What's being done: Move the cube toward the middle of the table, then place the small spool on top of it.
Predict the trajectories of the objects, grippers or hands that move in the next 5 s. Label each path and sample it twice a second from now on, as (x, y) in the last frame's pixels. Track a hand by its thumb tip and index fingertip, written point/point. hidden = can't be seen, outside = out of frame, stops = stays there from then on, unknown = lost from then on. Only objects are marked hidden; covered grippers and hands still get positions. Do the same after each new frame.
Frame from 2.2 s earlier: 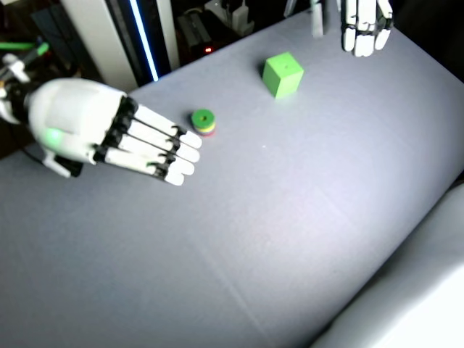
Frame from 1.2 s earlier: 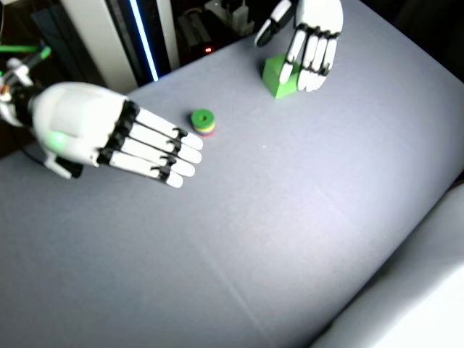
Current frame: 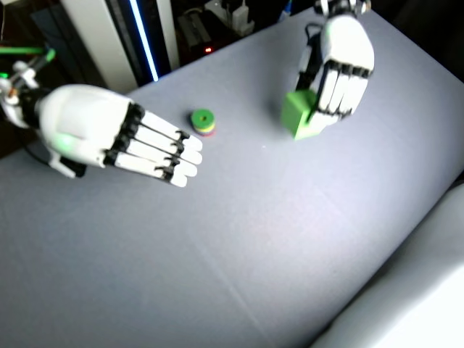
green cube: (302, 115) (284, 138) (283, 145) stops
small multicolored spool: (203, 123) (203, 123) (203, 123) (203, 123) (203, 123) (203, 124) (202, 125) hidden hidden hidden (270, 148)
left robot hand: (127, 126)/(201, 146) (139, 124)/(209, 143) (147, 120)/(211, 136) (169, 115)/(218, 121) (187, 115)/(221, 114) (191, 119)/(215, 119) (192, 120)/(216, 120) (195, 121)/(227, 121) (212, 125)/(247, 124) (239, 130)/(273, 128) (262, 134)/(295, 131)
right robot hand: (299, 93)/(310, 127) (282, 118)/(291, 152) (284, 123)/(298, 160) (293, 88)/(320, 111) (298, 57)/(336, 65) (299, 50)/(338, 53) (300, 50)/(338, 53) (298, 49)/(336, 54) (297, 49)/(335, 55) stops

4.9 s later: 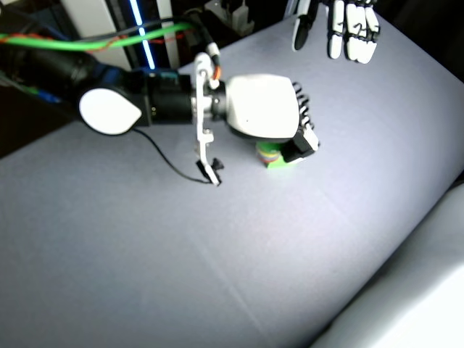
small multicolored spool: (269, 148) (273, 149) (263, 178) (262, 184) (262, 184) (262, 184) (262, 184) (262, 184) (262, 184) (257, 194) hidden
left robot hand: (261, 134)/(294, 131) (268, 133)/(299, 130) (279, 139)/(303, 128) (267, 145)/(300, 130) (253, 156)/(296, 143) (251, 168)/(288, 158) (253, 175)/(283, 167) (254, 177)/(281, 169) (255, 179)/(275, 173) (257, 183)/(273, 176) (254, 186)/(275, 182)

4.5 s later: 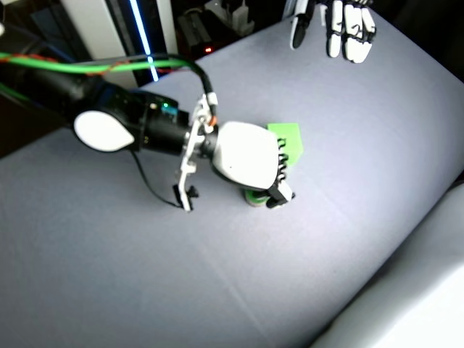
left robot hand: (257, 183)/(273, 176) (254, 186)/(275, 182) (251, 190)/(276, 188) (247, 194)/(277, 194) (248, 193)/(274, 192) (249, 193)/(272, 192) (248, 186)/(270, 184) (246, 174)/(266, 170) (262, 152)/(287, 144) (267, 149)/(294, 138) (274, 147)/(300, 136)

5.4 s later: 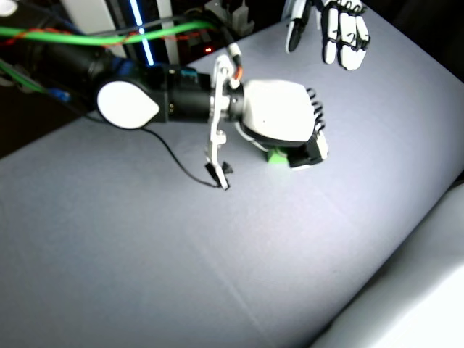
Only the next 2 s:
left robot hand: (273, 151)/(301, 140) (269, 147)/(306, 135) (268, 137)/(321, 122) (261, 117)/(349, 89) (236, 91)/(334, 66)
right robot hand: (289, 51)/(329, 63) (289, 52)/(329, 64) (287, 51)/(329, 63) (288, 47)/(333, 58) (289, 34)/(348, 39)

